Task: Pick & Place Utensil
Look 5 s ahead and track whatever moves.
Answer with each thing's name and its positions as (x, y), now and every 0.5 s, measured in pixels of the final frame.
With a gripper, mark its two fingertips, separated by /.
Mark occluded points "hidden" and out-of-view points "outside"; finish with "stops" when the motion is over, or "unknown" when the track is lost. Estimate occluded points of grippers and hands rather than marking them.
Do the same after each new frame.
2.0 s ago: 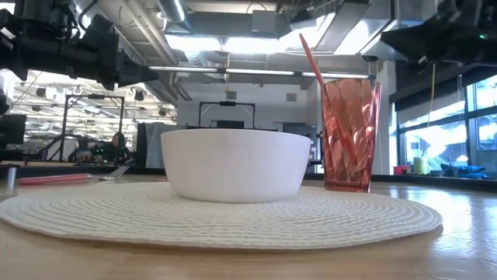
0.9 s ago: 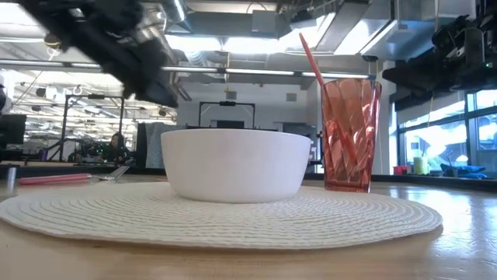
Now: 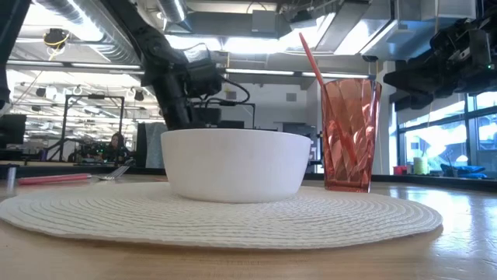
orange-handled spoon: (196, 179) (196, 179) (194, 169) (196, 148) (200, 125) hidden hidden hidden hidden (224, 155) (224, 155)
robot's left gripper: (199, 173)/(200, 174) (201, 184)/(203, 186) (199, 184)/(199, 185) (202, 144)/(202, 144) (205, 111)/(205, 111) (202, 104)/(202, 105) (212, 117)/(212, 117) (211, 125)/(211, 125) (207, 133)/(205, 135) (209, 82)/(205, 87) (155, 86)/(155, 86)

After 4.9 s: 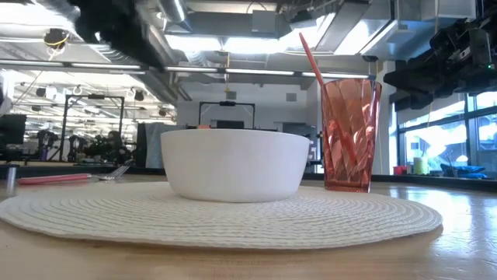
pink-handled fork: (75, 177) (75, 177) (75, 177) (75, 177) (75, 177) (75, 177) (75, 177) (75, 177) (75, 178) (102, 139) (136, 99)
robot's left gripper: (165, 69)/(165, 69) (135, 130)/(135, 130) (162, 111)/(162, 111) (158, 110)/(158, 110) (125, 120)/(125, 119) (100, 143)/(103, 142) (78, 164)/(88, 164) (73, 178)/(83, 182) (78, 185)/(80, 186) (111, 152)/(112, 153) (142, 91)/(143, 92)

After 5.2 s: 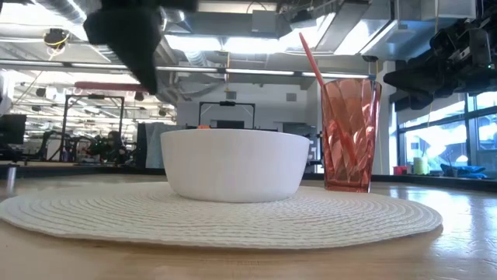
pink-handled fork: (147, 89) (176, 95) (182, 123) (191, 137) (195, 142) (196, 146) stops
robot's left gripper: (152, 91)/(151, 92) (182, 90)/(181, 90) (186, 131)/(184, 132) (193, 143)/(191, 143) (205, 103)/(198, 102) outside (160, 17)/(160, 16) outside (115, 27)/(115, 27) (113, 50)/(112, 50) (115, 52)/(115, 52)
robot's right gripper: (387, 78)/(386, 79) (387, 78)/(386, 79) (387, 78)/(386, 79) (387, 78)/(386, 79) (387, 78)/(386, 79) (388, 77)/(387, 78) (389, 76)/(388, 77) (391, 65)/(391, 65) (393, 63)/(392, 63) (391, 64)/(391, 64) (386, 70)/(386, 71)

